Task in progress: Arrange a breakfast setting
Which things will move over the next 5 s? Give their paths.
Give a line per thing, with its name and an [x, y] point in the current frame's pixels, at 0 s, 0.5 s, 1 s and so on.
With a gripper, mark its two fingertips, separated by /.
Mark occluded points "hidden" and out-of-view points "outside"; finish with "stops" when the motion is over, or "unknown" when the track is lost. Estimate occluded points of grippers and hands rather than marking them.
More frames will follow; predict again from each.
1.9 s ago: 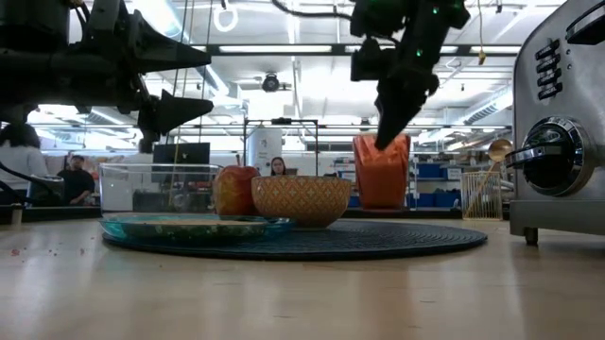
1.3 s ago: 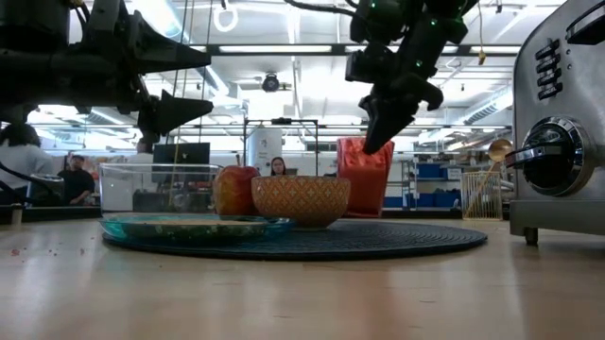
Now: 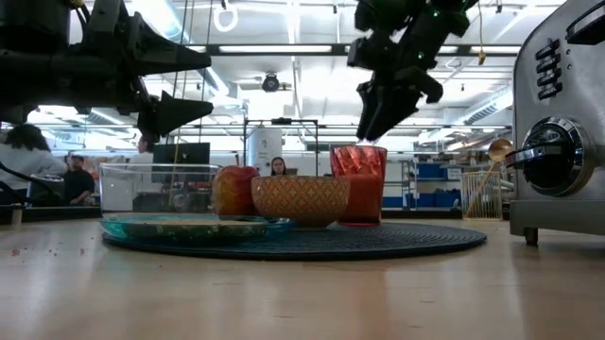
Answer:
robot's left gripper: [216, 106]/[210, 62] [216, 106]/[210, 62] [216, 106]/[210, 62] [216, 106]/[211, 62] [212, 117]/[216, 69] [215, 109]/[215, 51] [240, 69]/outside [254, 63]/[248, 1] [262, 66]/[251, 4] [266, 71]/[251, 9] [266, 71]/[247, 10]
robot's right gripper: [366, 143]/[357, 141] [369, 61]/[367, 66] [419, 58]/[437, 65] [454, 93]/[473, 90] [457, 112]/[477, 109] [453, 128]/[467, 122] [469, 132]/[477, 125] [472, 146]/[483, 142] [481, 157]/[492, 153] [469, 137]/[478, 133] [452, 119]/[463, 117]

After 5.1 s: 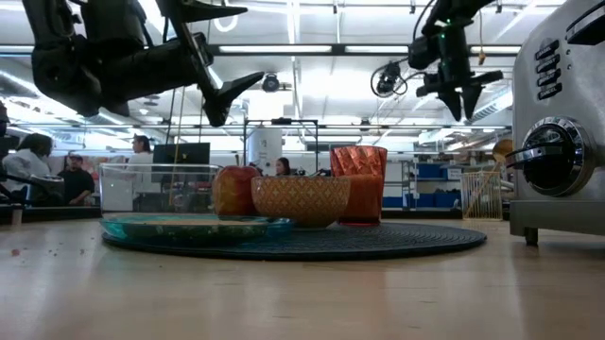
robot's left gripper: [266, 71]/[246, 10] [262, 70]/[238, 9] [256, 67]/[228, 2] [259, 70]/[234, 6] [260, 65]/outside [262, 67]/[237, 2] [262, 70]/[240, 5] [263, 71]/[241, 7] [263, 74]/[242, 11] [260, 69]/[234, 2] [258, 80]/[235, 17]
robot's right gripper: [458, 123]/[468, 121] [476, 143]/[476, 143] [486, 155]/[486, 155] [469, 155]/[469, 155] [452, 120]/[452, 120] [488, 105]/[489, 105] [517, 129]/[518, 129] [526, 149]/[527, 149] [504, 107]/[504, 107] [486, 116]/[490, 115] [489, 136]/[499, 133]

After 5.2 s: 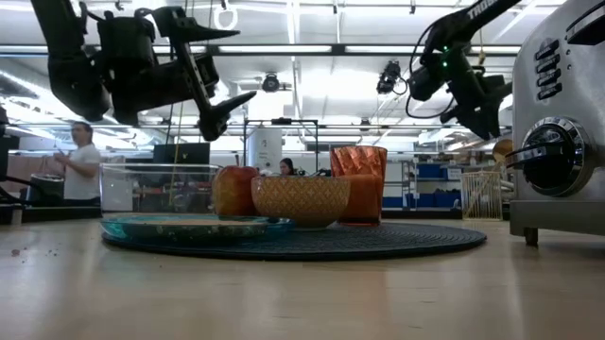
gold spoon: [490, 176] [490, 176] [491, 176] [492, 175] [492, 170] [492, 166] [485, 152] [469, 118] [443, 79] [419, 56] [424, 59]
gold wire utensil holder: [481, 195] [481, 195] [481, 195] [482, 195] [489, 195] [495, 195] stops
robot's left gripper: [257, 90]/[238, 31] [252, 105]/[238, 55] [251, 110]/[239, 60] [251, 110]/[239, 60] [250, 110]/[237, 59] [248, 109]/[234, 57] [249, 105]/[231, 55] [249, 103]/[231, 54] [257, 34]/outside outside outside
robot's right gripper: [491, 140]/[500, 138] [493, 142]/[502, 141] [496, 149]/[505, 147] [500, 148]/[503, 147] [501, 147]/[501, 147] [486, 145]/[486, 145] [469, 123]/[470, 123] [447, 93]/[448, 93] [422, 42]/[422, 42] [400, 7]/[400, 7] outside

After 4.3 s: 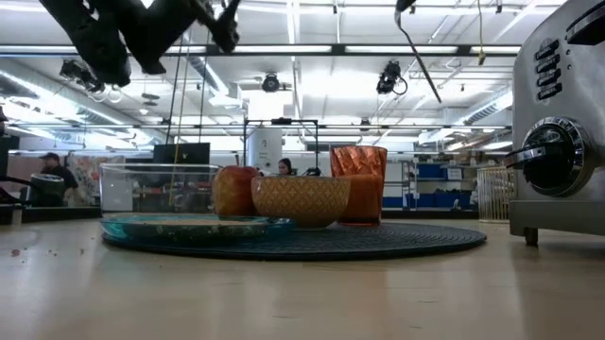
gold spoon: [417, 55] [422, 58] [427, 61] [427, 95] [420, 176] [415, 202] [409, 214] [417, 223] [423, 226] stops
robot's right gripper: [399, 14]/[400, 14] outside outside [371, 63]/[371, 63] [369, 149]/[369, 149] [376, 173]/[376, 173] [371, 193]/[371, 193] [385, 207]/[386, 207] [378, 213]/[385, 212] [357, 154]/[372, 152] [326, 113]/[340, 114]

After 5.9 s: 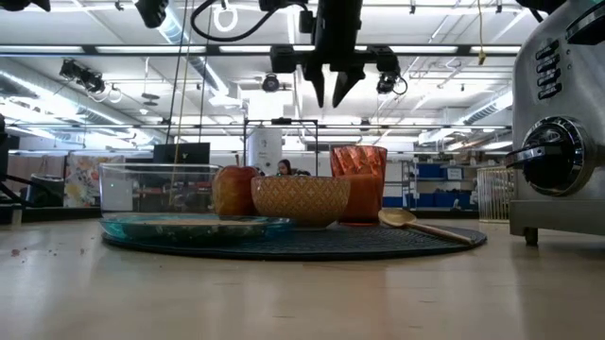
robot's left gripper: outside outside outside [209, 60]/[238, 37] [159, 111]/[199, 110] [147, 124]/[188, 129] [152, 129]/[175, 132] [156, 127]/[164, 128] [162, 126]/[163, 126] [159, 126]/[164, 126] [153, 129]/[174, 130]
robot's right gripper: [322, 108]/[335, 108] [320, 113]/[337, 112] [309, 109]/[334, 109] [360, 38]/[382, 41] [370, 12]/[391, 17] [349, 10]/[371, 19] [351, 4]/[372, 15] outside/[374, 3] outside outside outside

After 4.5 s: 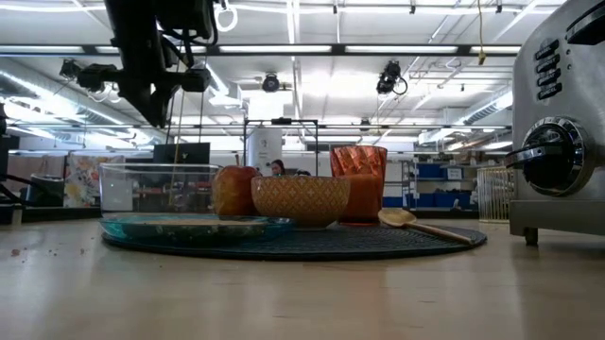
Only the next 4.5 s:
robot's left gripper: [159, 126]/[164, 126] [153, 129]/[174, 130] [152, 75]/[168, 61] [125, 24]/[125, 1] [122, 32]/[114, 17] [119, 39]/[119, 38] [122, 46]/[120, 45] stops
robot's right gripper: outside outside [350, 64]/[377, 67] [340, 97]/[367, 97] [340, 100]/[365, 98] [337, 107]/[363, 106] [341, 113]/[366, 111] [350, 111]/[363, 109] [364, 104]/[368, 103] [465, 83]/[466, 83]

